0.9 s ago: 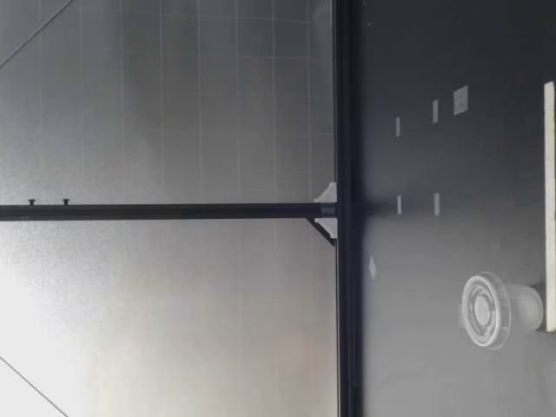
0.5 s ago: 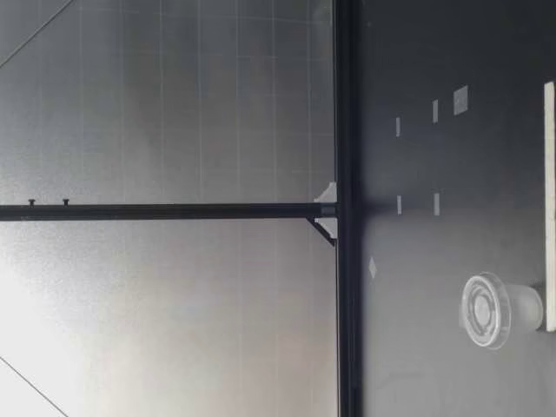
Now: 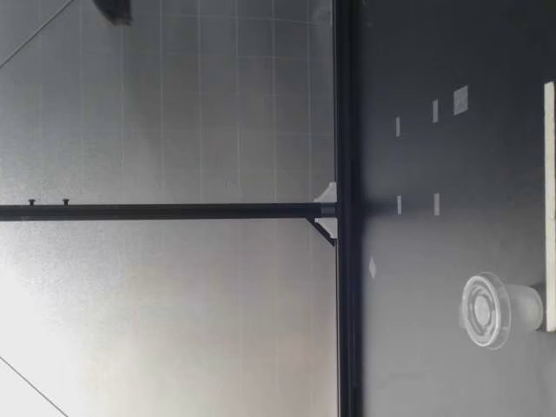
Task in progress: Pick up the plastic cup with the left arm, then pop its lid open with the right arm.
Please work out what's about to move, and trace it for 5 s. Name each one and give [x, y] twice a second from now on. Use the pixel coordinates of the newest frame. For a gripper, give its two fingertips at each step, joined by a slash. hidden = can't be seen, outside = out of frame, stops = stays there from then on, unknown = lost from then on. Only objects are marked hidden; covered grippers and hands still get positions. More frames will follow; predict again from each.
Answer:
translucent plastic cup: [506, 310] [506, 310] [506, 310] [506, 310] [506, 310] [504, 314] [502, 317] [503, 318] [503, 319] [339, 318] [267, 318]
clear plastic lid: [485, 311] [485, 311] [485, 311] [485, 311] [485, 311] [483, 313] [487, 311] [494, 306] [501, 301] [329, 306] [253, 308]
left gripper: outside outside outside [441, 367]/[473, 381] [466, 355]/[500, 365] [482, 340]/[519, 345] [488, 330]/[529, 332] [491, 326]/[534, 326] [493, 321]/[539, 321] [343, 320]/[371, 316] [276, 319]/[296, 313]
right gripper: [126, 23]/[119, 23] [246, 129]/[239, 132] [342, 227]/[334, 233] [407, 278]/[401, 278] [443, 287]/[437, 286] [469, 289]/[463, 288] [482, 287]/[476, 286] [490, 284]/[484, 283] [498, 281]/[492, 280] [330, 217]/[368, 208] [248, 238]/[320, 239]

